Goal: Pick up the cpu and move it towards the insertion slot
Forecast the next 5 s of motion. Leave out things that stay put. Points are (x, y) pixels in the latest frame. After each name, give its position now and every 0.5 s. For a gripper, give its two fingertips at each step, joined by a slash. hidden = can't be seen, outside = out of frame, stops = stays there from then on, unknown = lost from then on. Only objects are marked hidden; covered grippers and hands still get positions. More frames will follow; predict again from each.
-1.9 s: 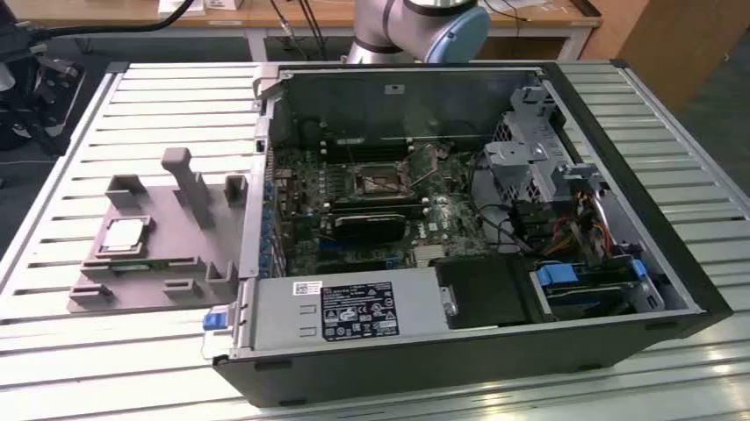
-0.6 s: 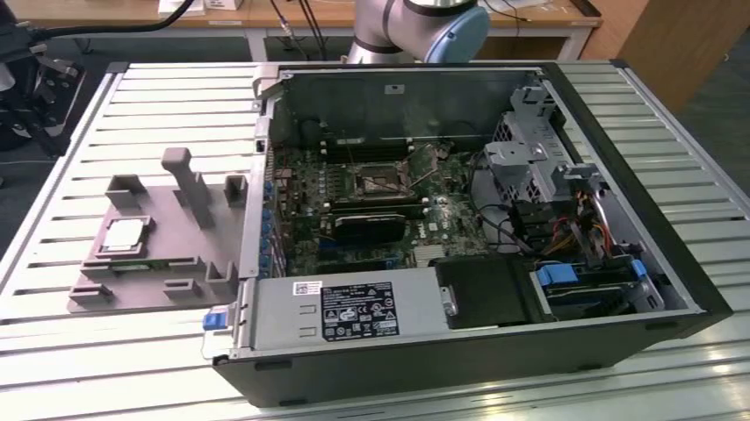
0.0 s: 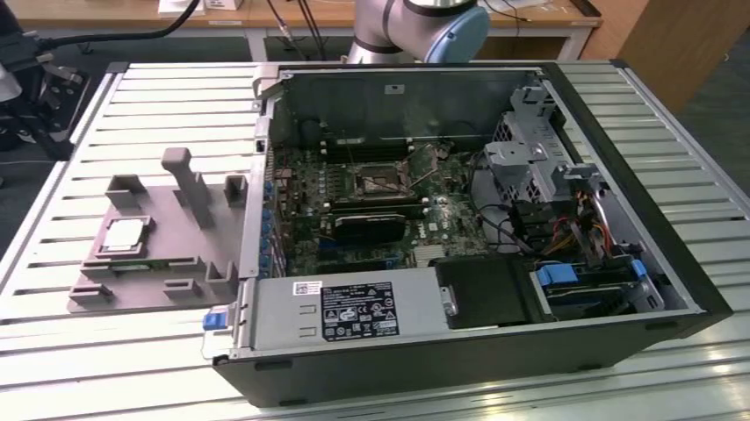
black robot gripper: (57, 159)/(66, 158) (61, 165)/(70, 164) (64, 171)/(73, 170) (67, 177)/(75, 175) (69, 180)/(78, 179) (73, 185)/(81, 184) (76, 189)/(84, 188) (78, 194)/(87, 193) (81, 199)/(89, 198) (84, 204)/(92, 203) (87, 208)/(95, 207)

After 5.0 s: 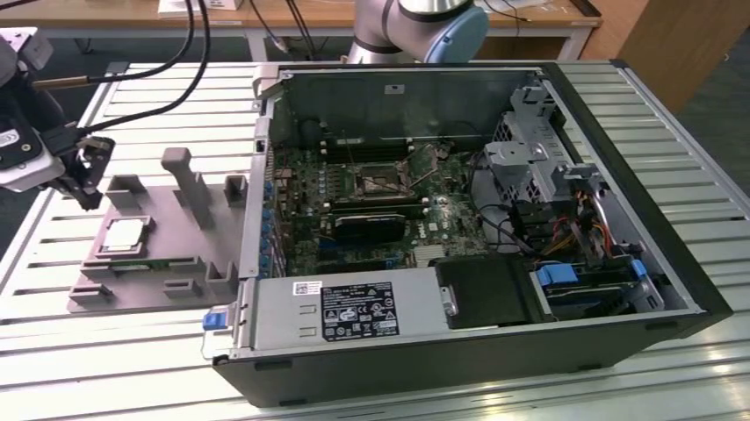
black robot gripper: (87, 208)/(95, 207) (91, 214)/(98, 213) (95, 218)/(103, 216) (98, 222)/(107, 221) (102, 225)/(110, 224) (105, 228)/(113, 226) (108, 231)/(116, 230) (111, 234)/(118, 233) (112, 236)/(121, 235) stops

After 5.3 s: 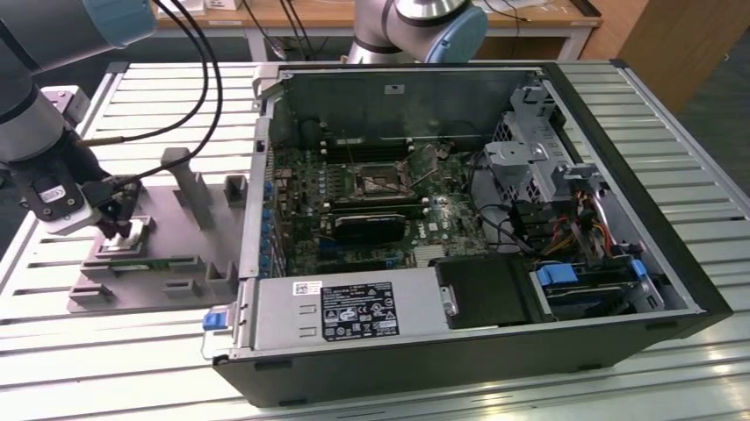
black robot gripper: (110, 239)/(127, 236) (106, 239)/(132, 236) (103, 239)/(136, 236) stops

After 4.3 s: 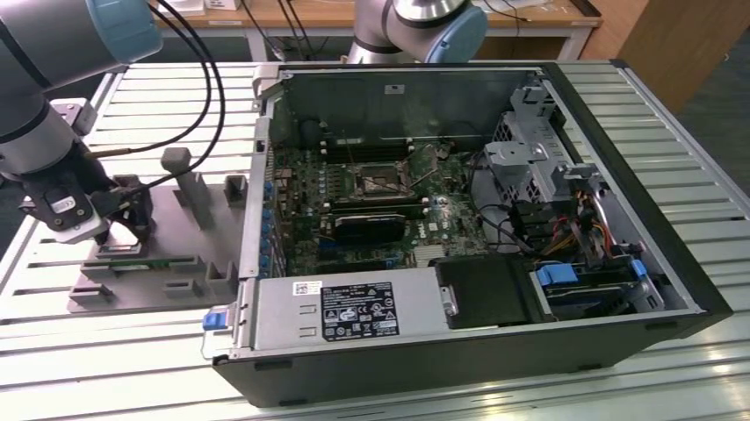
silver square CPU: (123, 234) (122, 232) (120, 230) (117, 226) (112, 221) (107, 216) (102, 211) (97, 205) (91, 197) (85, 189) (78, 180)
black robot gripper: (102, 243)/(144, 240) (100, 242)/(143, 238) (99, 240)/(141, 237) (96, 237)/(138, 233) (91, 232)/(134, 228) (86, 227)/(130, 223) (81, 222)/(125, 218) (76, 216)/(121, 212) (70, 208)/(116, 205) (63, 201)/(110, 197) (55, 191)/(103, 188)

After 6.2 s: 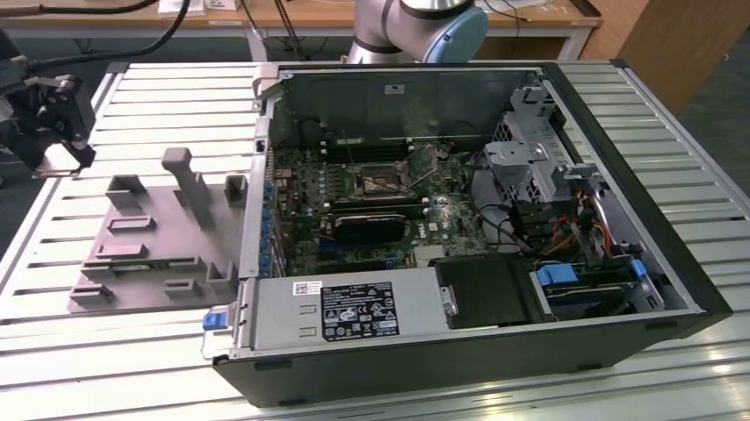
silver square CPU: (60, 160) (50, 148) (40, 136) (32, 126) (31, 124) (34, 124) (49, 123) (66, 122) (84, 122) (103, 121) (123, 120)
black robot gripper: (35, 170)/(87, 166) (23, 157)/(79, 154) (12, 145)/(70, 141) (2, 137)/(62, 132) (2, 134)/(62, 130) (5, 133)/(66, 130) (21, 133)/(81, 129) (38, 132)/(97, 129) (59, 131)/(115, 129) (77, 130)/(133, 128) (96, 130)/(152, 127)

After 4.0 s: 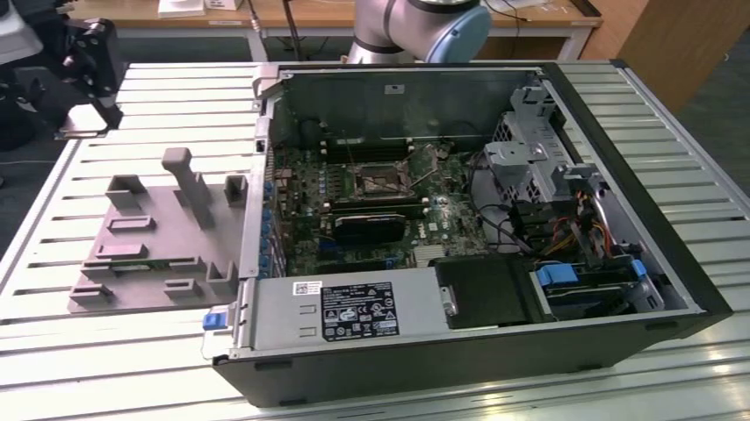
silver square CPU: (84, 122) (103, 121) (123, 120) (143, 119) (164, 118) (185, 117) (206, 117) (227, 116) (249, 115) (272, 115) (294, 114)
black robot gripper: (59, 131)/(115, 129) (77, 130)/(133, 128) (96, 130)/(152, 127) (116, 129)/(172, 126) (137, 129)/(192, 125) (159, 128)/(213, 124) (181, 127)/(234, 124) (202, 127)/(255, 123) (225, 126)/(276, 123) (247, 125)/(298, 122) (269, 125)/(319, 122)

